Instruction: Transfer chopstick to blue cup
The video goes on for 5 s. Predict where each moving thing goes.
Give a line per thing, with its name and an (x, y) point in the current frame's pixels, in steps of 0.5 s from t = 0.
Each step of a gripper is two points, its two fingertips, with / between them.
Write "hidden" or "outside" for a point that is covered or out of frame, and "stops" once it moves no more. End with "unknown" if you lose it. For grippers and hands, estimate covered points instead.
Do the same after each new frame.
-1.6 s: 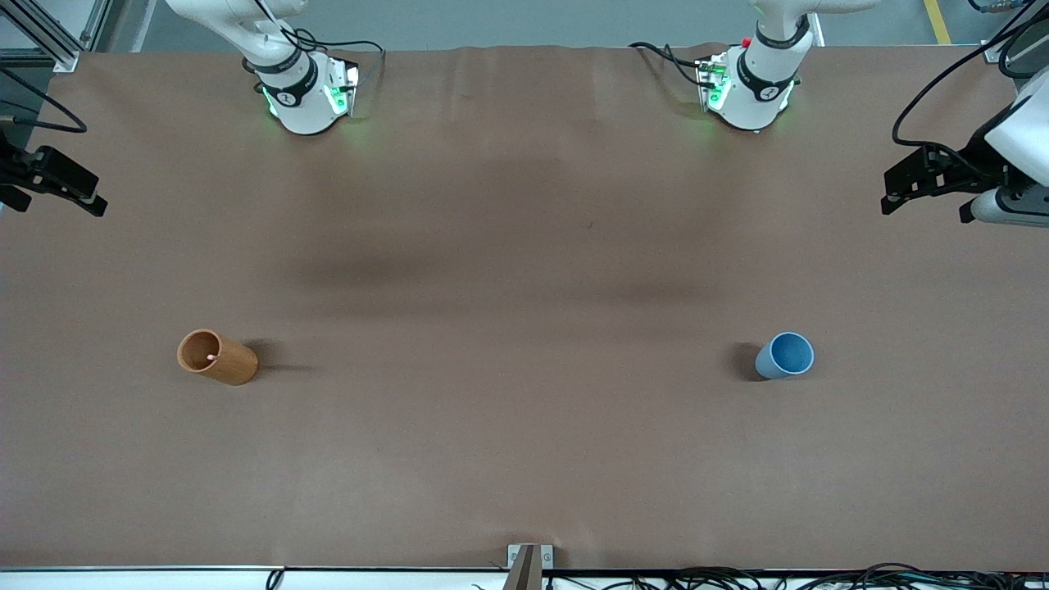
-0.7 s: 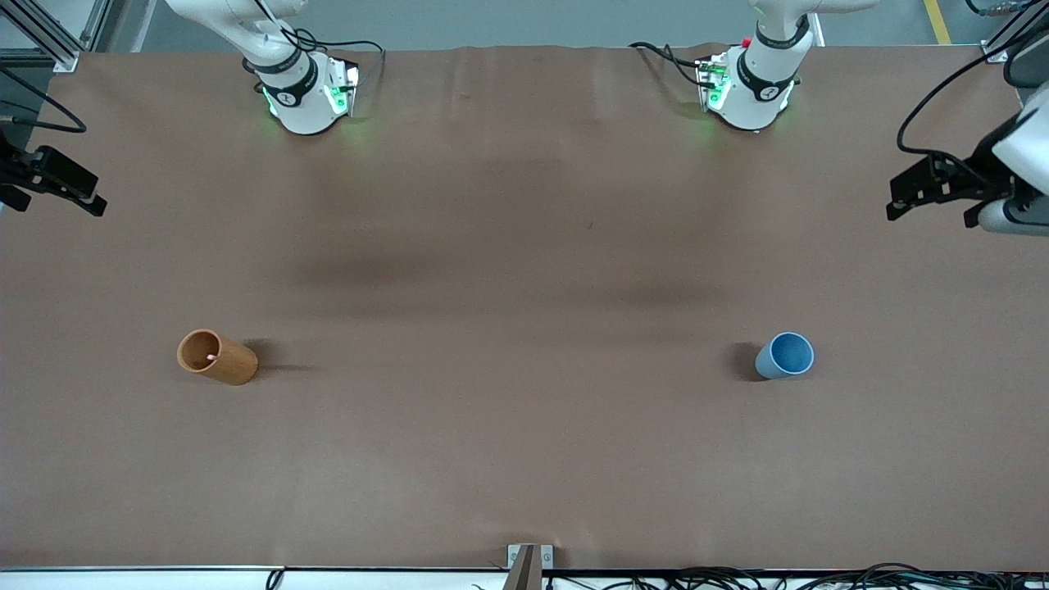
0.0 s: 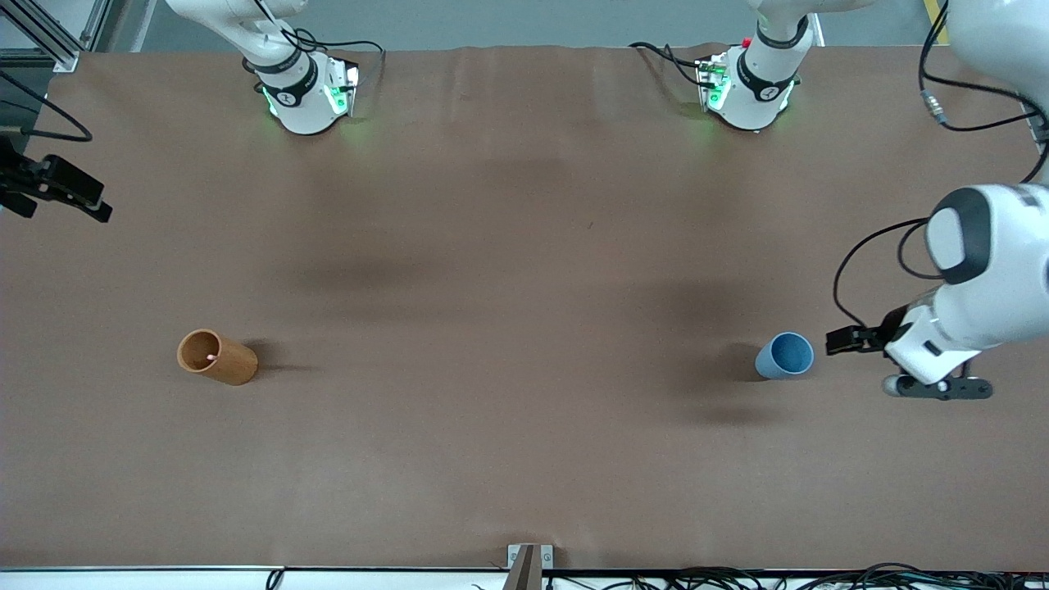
blue cup: (785, 356) (785, 356) (785, 356) (762, 354) (676, 341) (554, 321) (526, 323) stops
pink chopstick: (210, 357) hidden hidden hidden hidden hidden hidden hidden (170, 331) (217, 317) (305, 292)
robot's left gripper: (839, 341)/(893, 342) (805, 347)/(853, 347) (806, 343)/(824, 343) (818, 350)/(821, 350) (696, 328)/(699, 328) (566, 309)/(568, 308) (549, 307)/(551, 306) (547, 309)/(553, 306) (585, 330)/(628, 315) (743, 301)/(806, 296) (842, 217)/(915, 224)
robot's right gripper: (37, 212)/(107, 217) (100, 286)/(163, 289) (152, 336)/(204, 337) (171, 354)/(215, 356) (179, 358)/(215, 360) (188, 358)/(215, 360) (197, 357)/(216, 359) (197, 357)/(203, 357) (156, 340)/(162, 340) (123, 293)/(130, 294) (254, 259)/(262, 259)

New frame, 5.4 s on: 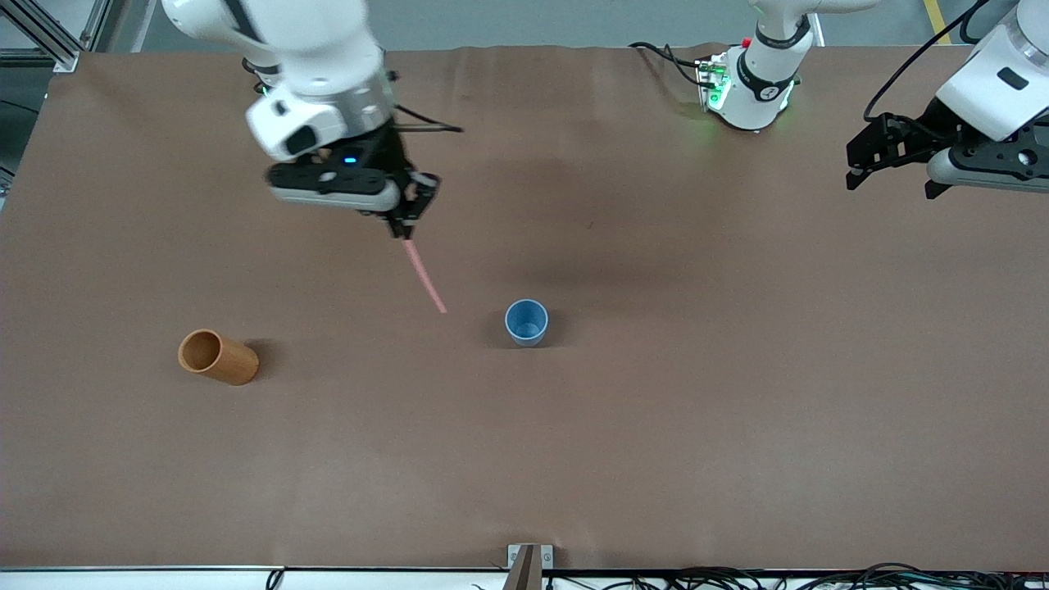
pink chopstick: (425, 275) (495, 286) (515, 294) (518, 301) (520, 308) (520, 307) (518, 302) stops
robot's right gripper: (401, 233)/(408, 234) (494, 248)/(500, 249) (512, 255)/(518, 255) (521, 277)/(527, 278) (516, 288)/(535, 290) (466, 307)/(521, 310) (312, 317)/(376, 325) (86, 304)/(159, 313) (19, 247)/(90, 253) (1, 204)/(75, 209) outside/(72, 206)

